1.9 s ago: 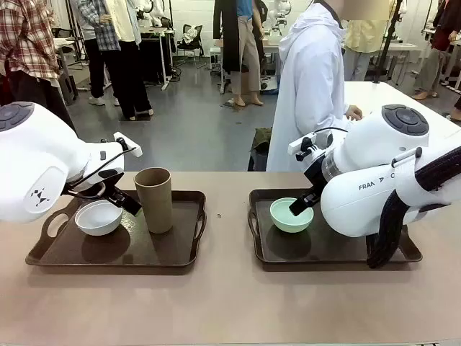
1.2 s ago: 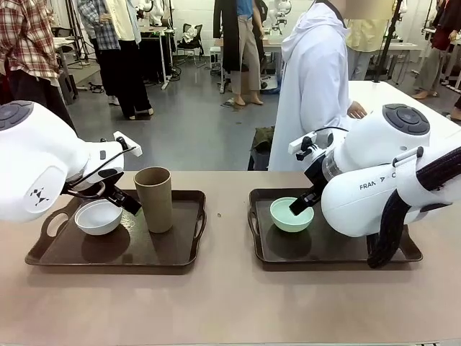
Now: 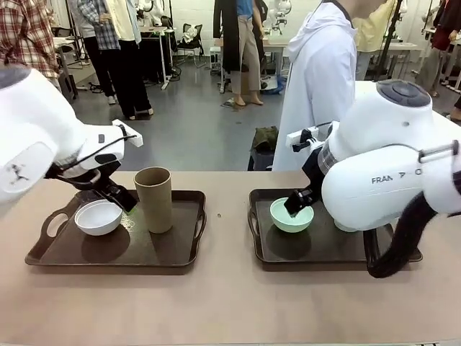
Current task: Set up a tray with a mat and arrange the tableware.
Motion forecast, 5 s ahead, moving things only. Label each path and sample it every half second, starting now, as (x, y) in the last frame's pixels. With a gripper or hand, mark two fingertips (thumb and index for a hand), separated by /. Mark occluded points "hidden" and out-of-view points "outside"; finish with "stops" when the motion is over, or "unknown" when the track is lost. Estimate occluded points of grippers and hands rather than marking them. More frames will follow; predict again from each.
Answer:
teal cloth mat: hidden hidden (389, 110) (378, 106) (362, 115) (339, 125) (314, 137) (309, 153) (314, 158) stops
hand on the left: outside outside (400, 109)/(403, 114) (388, 106)/(392, 111) (359, 110)/(364, 120) (330, 117)/(334, 130) (299, 127)/(301, 140) (286, 142)/(283, 152) (289, 147)/(284, 155) (289, 148)/(284, 155) (292, 141)/(289, 150)
hand on the right: outside outside (375, 97)/(388, 99) (368, 95)/(381, 96) (357, 103)/(367, 106) (341, 113)/(348, 116) (325, 123)/(331, 126) (325, 139)/(336, 143) (334, 147)/(346, 151) (335, 148)/(347, 152) (330, 142)/(342, 147)
robot's left gripper: (129, 211)/(103, 194) (93, 219)/(61, 200) (94, 202)/(69, 201) (50, 162)/(38, 181) (15, 168)/(4, 193) stops
robot's right gripper: (321, 200)/(292, 213) (370, 220)/(329, 234) (407, 193)/(369, 191) outside outside outside stops

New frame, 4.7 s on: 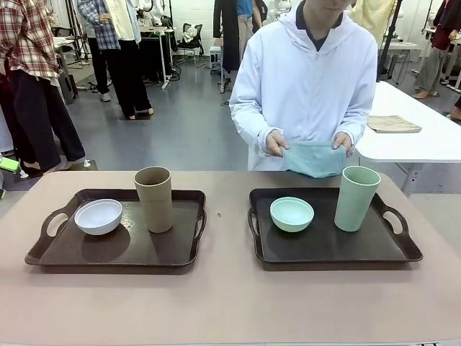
teal cloth mat: (313, 159) (311, 158) (309, 157) (308, 156) (313, 153) (313, 154) (310, 154) (304, 150) (310, 149) (307, 149) (304, 140)
hand on the left: (288, 148)/(283, 156) (295, 136)/(293, 146) (302, 125)/(302, 136) (307, 115)/(308, 128) (305, 113)/(303, 130) (300, 117)/(304, 129) (297, 123)/(303, 131) (284, 127)/(287, 132) (256, 130)/(255, 137) (265, 121)/(266, 128) (285, 103)/(288, 109)
hand on the right: (334, 148)/(346, 151) (328, 138)/(338, 143) (321, 129)/(330, 135) (315, 121)/(321, 129) (313, 121)/(313, 127) (309, 121)/(311, 127) (309, 121)/(314, 129) (324, 121)/(330, 127) (355, 122)/(364, 126) (347, 138)/(353, 142) (325, 124)/(328, 130)
robot's left gripper: (15, 170)/(2, 195) (15, 170)/(2, 195) (18, 167)/(4, 192) (61, 123)/(36, 141) (147, 107)/(112, 116) (208, 141)/(172, 143) (230, 156)/(195, 158) (230, 153)/(195, 156) (264, 164)/(228, 164) (282, 182)/(248, 180) (291, 189)/(259, 185)
robot's right gripper: outside outside outside outside/(460, 191) (437, 171)/(435, 174) (437, 174)/(451, 183) (440, 182)/(460, 189) (440, 178)/(460, 186) (424, 164)/(447, 186) (402, 164)/(424, 189) (394, 171)/(410, 195)

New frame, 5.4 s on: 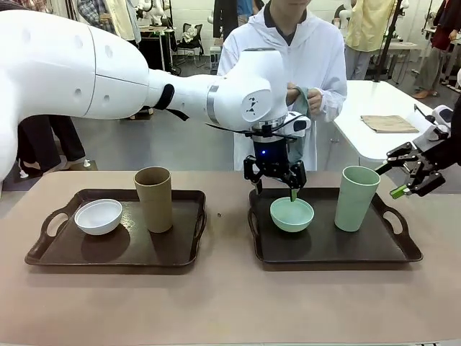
light green cup: (356, 198) (356, 198) (356, 198) (356, 198) (354, 198) (351, 197) (350, 197) stops
teal cloth mat: (297, 126) (300, 128) (295, 131) (298, 133) (299, 133) (300, 132) (300, 134) (303, 135) (301, 129) (296, 119) (293, 109)
hand on the left: (296, 86)/(300, 92) (298, 85)/(305, 94) (305, 94)/(305, 99) (300, 95)/(302, 101) (298, 96)/(300, 102) (297, 97)/(299, 103) (284, 100)/(285, 107) (254, 100)/(257, 106) (241, 90)/(245, 96) (238, 75)/(242, 83) (237, 59)/(241, 70)
hand on the right: (308, 95)/(308, 102) (311, 97)/(311, 107) (303, 99)/(300, 112) (304, 99)/(308, 115) (305, 99)/(310, 113) (306, 99)/(309, 110) (317, 101)/(318, 109) (340, 103)/(350, 110) (360, 92)/(359, 99) (362, 78)/(358, 85) (360, 63)/(356, 71)
robot's left gripper: (292, 199)/(261, 193) (292, 199)/(261, 193) (282, 197)/(251, 191) (281, 209)/(250, 202) (278, 213)/(248, 206) (277, 210)/(247, 204) (280, 213)/(250, 207) (284, 213)/(254, 209) (291, 211)/(260, 206) (279, 215)/(267, 213) (275, 215)/(273, 214)
robot's right gripper: (378, 175)/(392, 196) (378, 174)/(392, 195) (369, 192)/(381, 210) (362, 194)/(373, 211) (354, 189)/(365, 207) (350, 194)/(364, 210) (343, 191)/(357, 209) (334, 196)/(349, 212) (334, 194)/(349, 211) (334, 202)/(339, 208) (334, 201)/(341, 209)

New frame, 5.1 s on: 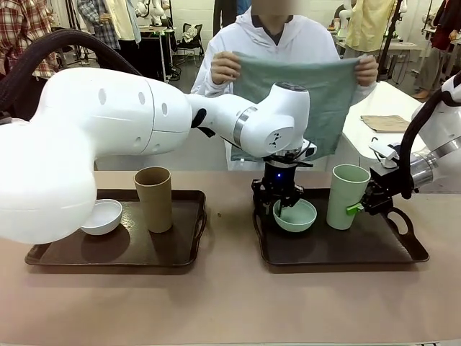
light green bowl: (295, 214) (297, 211) (306, 186) (317, 158) (327, 130) (326, 130) (326, 130) (326, 130) (326, 133) (322, 144) (319, 149)
light green cup: (346, 196) (350, 194) (374, 155) (394, 126) (412, 102) (413, 99) (413, 99) (413, 99) (411, 103) (403, 119) (399, 126)
teal cloth mat: (292, 107) (289, 121) (288, 124) (298, 125) (310, 125) (331, 176) (342, 207) (342, 227) (343, 236) stops
hand on the left: (236, 55)/(241, 67) (235, 72)/(239, 81) (231, 77)/(234, 85) (240, 78)/(244, 85) (252, 77)/(257, 84) (261, 151)/(267, 163) (271, 201)/(274, 212) (266, 213)/(265, 224) (254, 198)/(248, 209) (247, 180)/(245, 188) (247, 161)/(243, 164)
hand on the right: (359, 60)/(355, 68) (352, 77)/(348, 84) (353, 79)/(348, 86) (370, 79)/(365, 86) (390, 80)/(386, 87) (425, 155)/(421, 165) (444, 204)/(448, 208) (427, 213)/(437, 216) (396, 198)/(407, 206) (379, 177)/(386, 183) (333, 167)/(331, 171)
robot's left gripper: (275, 214)/(272, 214) (278, 210)/(277, 210) (283, 190)/(282, 190) (301, 133)/(299, 133) (300, 130)/(298, 130) (300, 131)/(298, 131) (300, 131)/(298, 131) (300, 131)/(298, 131) (300, 131)/(298, 131) (299, 142)/(297, 142) (295, 150)/(293, 150)
robot's right gripper: (335, 200)/(344, 210) (336, 198)/(347, 210) (357, 158)/(371, 175) (388, 106)/(404, 124) (389, 108)/(406, 126) (390, 105)/(406, 123) (390, 105)/(406, 123) (390, 105)/(406, 123) (390, 105)/(406, 123) (385, 118)/(402, 135) (379, 129)/(396, 145)

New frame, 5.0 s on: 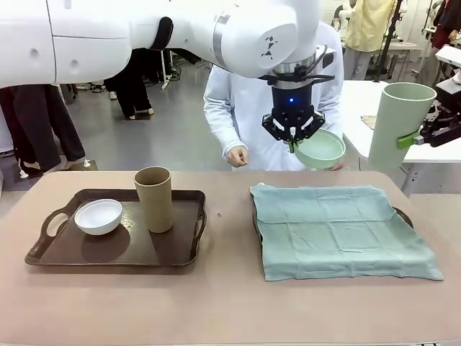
light green bowl: (319, 149) (314, 167) (307, 198) (306, 211) (308, 216) stops
light green cup: (399, 126) (390, 151) (380, 182) (369, 196) (366, 203) stops
hand on the left: (247, 161)/(243, 164) (234, 173)/(229, 179) (243, 172)/(238, 179) (240, 173)/(235, 179) (230, 175)/(225, 181) outside outside (338, 140)/(339, 147) (374, 119)/(377, 126) (396, 120)/(403, 128) (404, 122)/(413, 129)
hand on the right: (333, 167)/(331, 171) (327, 165)/(327, 174) (331, 172)/(333, 179) (329, 171)/(331, 178) (320, 168)/(323, 176) outside outside outside (352, 98)/(355, 106) (369, 103)/(374, 109) (378, 107)/(385, 109)
robot's left gripper: (295, 150)/(293, 150) (291, 171)/(289, 171) (285, 203)/(283, 203) (285, 212)/(283, 212) (292, 217)/(284, 217) (299, 215)/(272, 214) (293, 201)/(267, 197) (291, 170)/(253, 160) (280, 143)/(240, 132) stops
robot's right gripper: (379, 129)/(396, 145) (369, 158)/(389, 174) (363, 184)/(382, 200) (352, 197)/(370, 214) (350, 204)/(367, 221) (357, 200)/(375, 220) (379, 178)/(394, 198) (420, 154)/(419, 165) (444, 154)/(426, 163) stops

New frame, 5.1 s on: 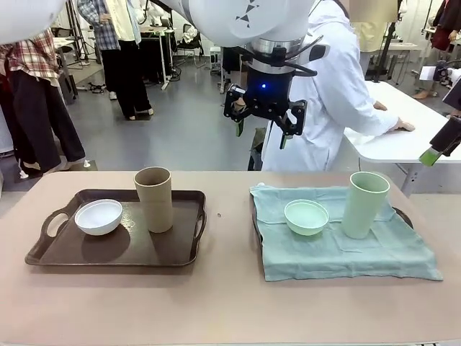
beige cloth mat: (384, 123) (372, 110) (353, 113) (345, 119) (306, 126) (250, 127) (193, 128) (172, 136) (158, 140) (145, 141) (140, 141)
hand on the left: (406, 123)/(415, 129) (386, 111)/(393, 120) (354, 110)/(360, 122) (338, 115)/(338, 121) (290, 118)/(290, 127) (235, 116)/(232, 122) (180, 114)/(174, 118) (159, 120)/(152, 121) (143, 124)/(134, 127) (123, 128)/(114, 132) (115, 129)/(107, 133)
hand on the right: (380, 107)/(387, 110) (362, 97)/(371, 97) (344, 99)/(352, 101) (342, 106)/(350, 109) (317, 113)/(323, 117) (263, 117)/(268, 125) (208, 121)/(213, 133) (188, 133)/(193, 144) (177, 135)/(184, 146) (166, 132)/(175, 144) (164, 130)/(172, 143)
robot's left gripper: (282, 145)/(241, 133) (282, 145)/(241, 133) (282, 145)/(241, 133) (274, 142)/(233, 132) (176, 127)/(134, 130) (117, 142)/(85, 163) (69, 156)/(40, 182) (74, 158)/(45, 183) (34, 125)/(12, 159) (7, 126)/outside outside
robot's right gripper: (442, 154)/(424, 163) (442, 154)/(424, 163) (442, 154)/(425, 163) (447, 156)/(428, 164) outside/(453, 175) outside outside outside outside outside outside

